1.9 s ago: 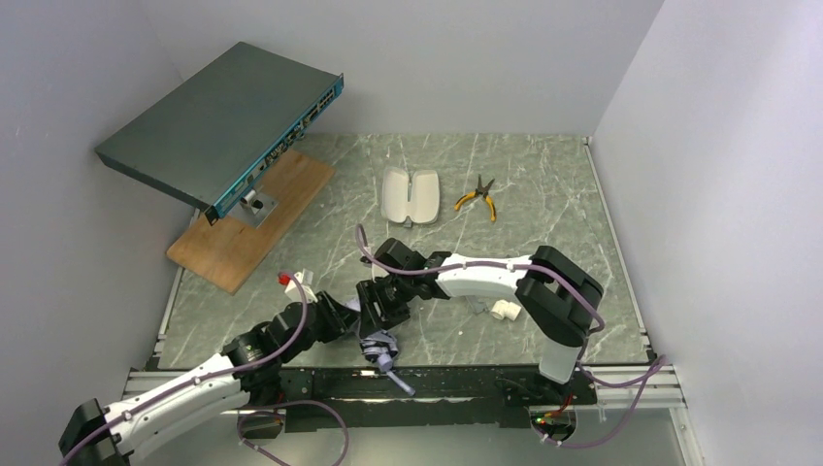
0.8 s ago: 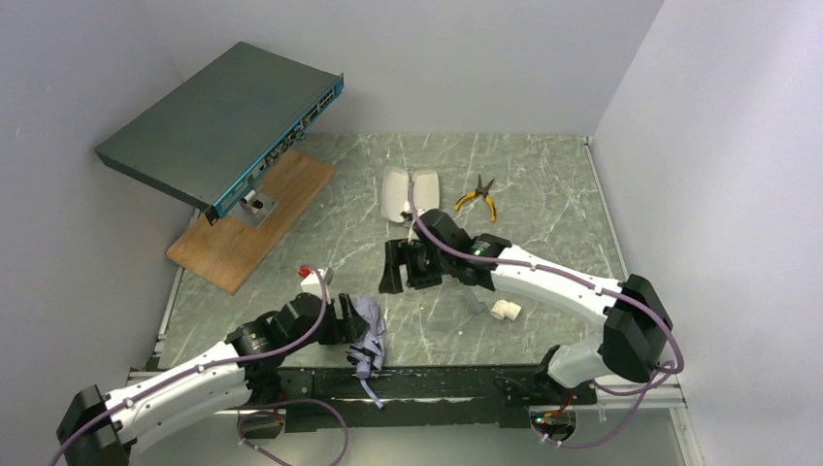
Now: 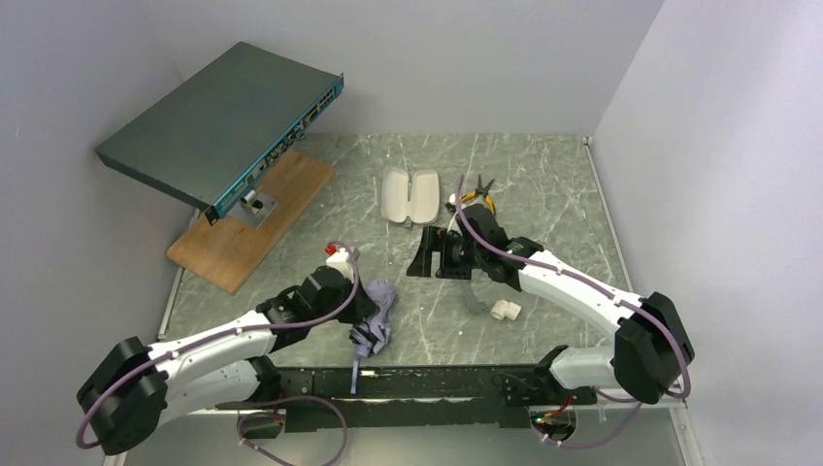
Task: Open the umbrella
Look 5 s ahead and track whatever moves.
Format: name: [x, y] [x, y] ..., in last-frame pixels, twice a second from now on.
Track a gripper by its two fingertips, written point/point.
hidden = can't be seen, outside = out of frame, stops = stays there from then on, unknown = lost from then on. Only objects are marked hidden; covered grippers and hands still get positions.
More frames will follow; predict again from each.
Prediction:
lavender folding umbrella: [373, 318] [396, 294] [392, 293] [394, 293] [396, 291] [401, 276] [405, 261] [408, 253] [409, 250] [408, 248] [410, 243]
robot's left gripper: [376, 306]/[377, 306] [380, 257]/[407, 258] [374, 262]/[408, 268] [380, 288]/[410, 294] [388, 297]/[389, 298] [396, 280]/[400, 280] [398, 266]/[402, 266] [405, 258]/[408, 259] stops
robot's right gripper: [409, 271]/[435, 273] [414, 265]/[439, 270] [435, 247]/[464, 257] [441, 244]/[469, 254] [436, 246]/[463, 256] [427, 237]/[448, 247] [428, 232]/[442, 239] [429, 238]/[434, 240] [427, 240]/[428, 241] [426, 238]/[426, 238] [419, 251]/[419, 251]

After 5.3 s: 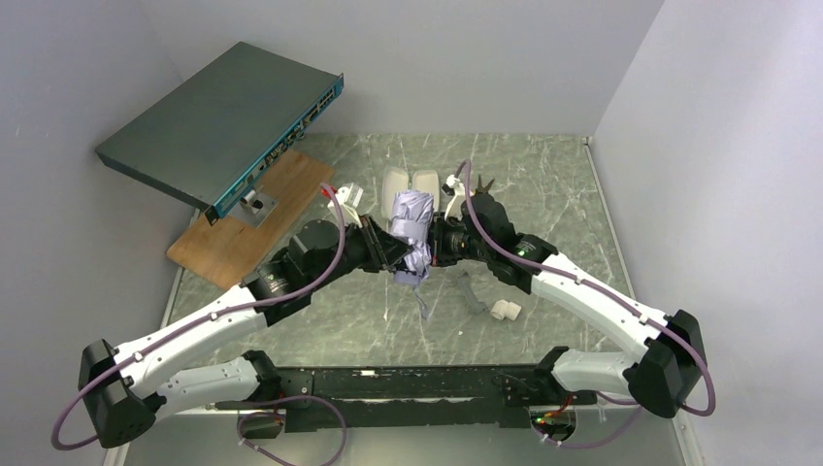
lavender folding umbrella: [411, 238] [413, 243] [412, 258] [406, 273] [392, 279] [385, 275] [388, 274] [393, 270] [407, 267] [420, 257] [429, 230]
robot's left gripper: [409, 245]/[412, 245] [413, 247]/[416, 248] [404, 275]/[407, 276] [401, 283]/[403, 285] [382, 286]/[385, 287] [376, 284]/[379, 284] [377, 284]/[381, 285] [385, 278]/[388, 280] [399, 276]/[402, 278] [396, 269]/[414, 282] [380, 273]/[408, 288]
robot's right gripper: [412, 253]/[412, 253] [419, 244]/[419, 244] [417, 230]/[417, 230] [420, 221]/[420, 221] [458, 215]/[458, 215] [454, 245]/[454, 245] [422, 257]/[451, 248] [416, 257]/[435, 240] [400, 254]/[415, 240] [404, 248]/[407, 245] [435, 208]/[441, 208]

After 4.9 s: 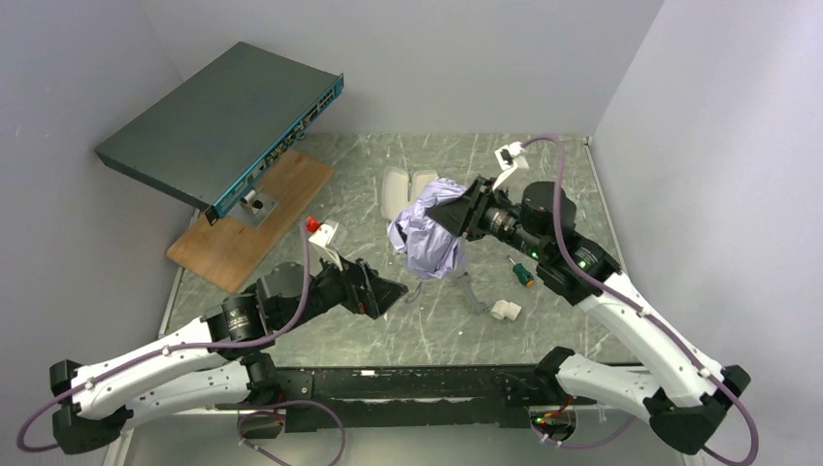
lavender folding umbrella: [428, 232] [438, 218] [436, 224] [442, 224] [456, 210] [462, 195] [461, 201] [466, 192] [469, 184] [485, 181] [481, 188]
robot's left gripper: [380, 273]/[407, 286] [388, 270]/[417, 295] [406, 259]/[436, 288] [426, 249]/[447, 267] [430, 251]/[450, 268] [401, 264]/[433, 291] [438, 250]/[457, 265] [428, 288]/[431, 290] [426, 314]/[427, 316] [424, 352]/[428, 357] [399, 334]/[424, 364]
robot's right gripper: [430, 209]/[436, 208] [445, 193]/[450, 195] [439, 200]/[444, 203] [443, 201]/[448, 204] [457, 185]/[462, 188] [468, 168]/[474, 172] [468, 171]/[473, 174] [474, 153]/[481, 156] [473, 157]/[480, 160] [498, 135]/[505, 138] [497, 138]/[504, 142]

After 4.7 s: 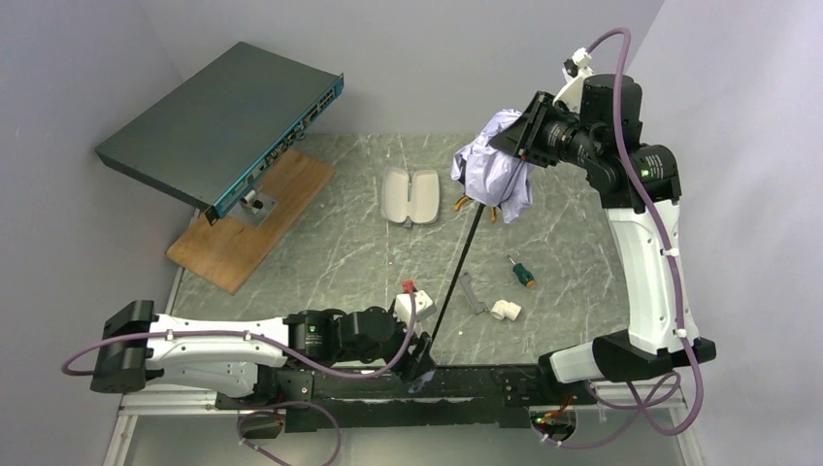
lavender folding umbrella: [486, 184] [477, 191] [468, 199] [459, 205] [448, 208] [417, 188] [428, 168] [446, 154] [453, 148] [457, 147] [460, 138]
robot's left gripper: [419, 345]/[436, 368] [399, 318]/[426, 348] [415, 259]/[449, 283] [431, 244]/[455, 259] [445, 252]/[445, 252] [392, 214]/[392, 214] [423, 193]/[423, 193] [453, 207]/[452, 206] [450, 193]/[449, 193] [458, 198]/[458, 198] [463, 189]/[463, 189]
robot's right gripper: [497, 137]/[505, 140] [495, 140]/[502, 143] [480, 158]/[485, 162] [469, 163]/[474, 166] [454, 161]/[476, 174] [467, 165]/[495, 177] [455, 188]/[461, 190] [438, 183]/[447, 186] [469, 194]/[478, 200] [454, 163]/[460, 169] [447, 161]/[451, 164]

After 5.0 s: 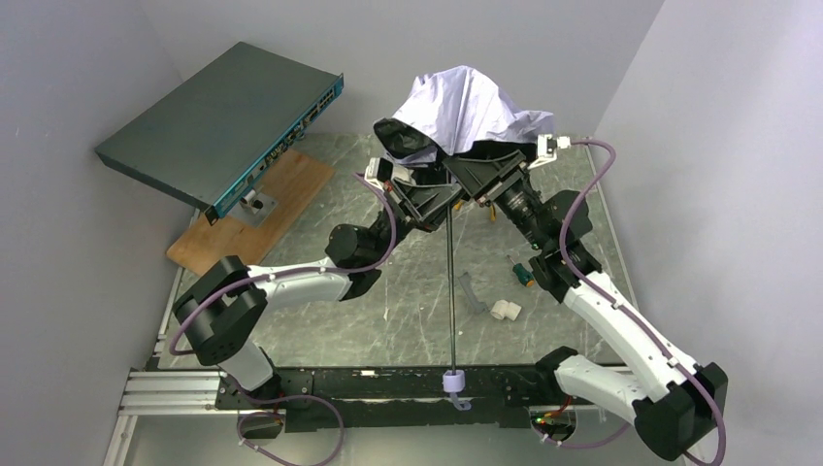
lavender folding umbrella: [460, 136] [453, 143] [452, 180] [452, 196] [445, 200] [447, 191] [462, 174] [471, 163] [474, 161] [474, 159] [469, 156]
robot's left gripper: [464, 189]/[463, 189] [465, 196]/[462, 195] [468, 237]/[467, 234] [450, 249]/[455, 248] [445, 248]/[445, 248] [447, 241]/[448, 240] [464, 227]/[464, 227] [465, 218]/[465, 218] [467, 221]/[467, 221] [471, 221]/[470, 220] [473, 218]/[473, 217]
robot's right gripper: [446, 159]/[449, 162] [444, 162]/[444, 162] [440, 192]/[443, 193] [438, 210]/[442, 211] [439, 210]/[442, 211] [459, 190]/[481, 193] [444, 201]/[456, 202] [449, 194]/[459, 196] [448, 184]/[456, 187] [453, 181]/[456, 182] [452, 176]/[456, 177]

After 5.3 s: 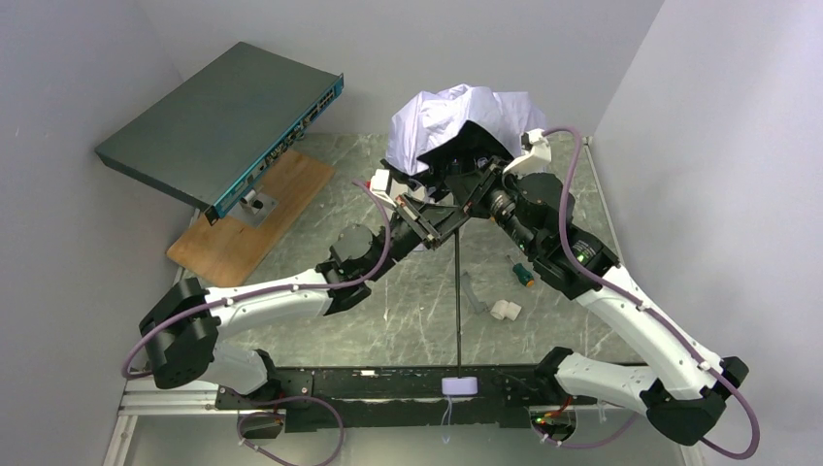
lavender folding umbrella: [464, 153] [463, 145] [460, 136] [458, 118] [463, 101] [473, 87] [488, 88] [515, 99] [531, 110] [524, 93] [514, 113]
robot's left gripper: [477, 214]/[477, 214] [479, 204]/[479, 203] [474, 196]/[475, 195] [471, 183]/[471, 182] [475, 174]/[475, 173] [489, 188]/[489, 187] [494, 191]/[495, 191] [506, 230]/[507, 230] [510, 216]/[511, 216] [506, 201]/[507, 201] [503, 199]/[504, 200]
robot's right gripper: [453, 173]/[457, 174] [454, 161]/[458, 162] [449, 152]/[454, 153] [446, 136]/[450, 137] [449, 122]/[454, 123] [469, 99]/[474, 100] [478, 98]/[483, 99] [508, 141]/[513, 143] [512, 119]/[516, 121] [507, 87]/[510, 88] [503, 85]/[505, 84]

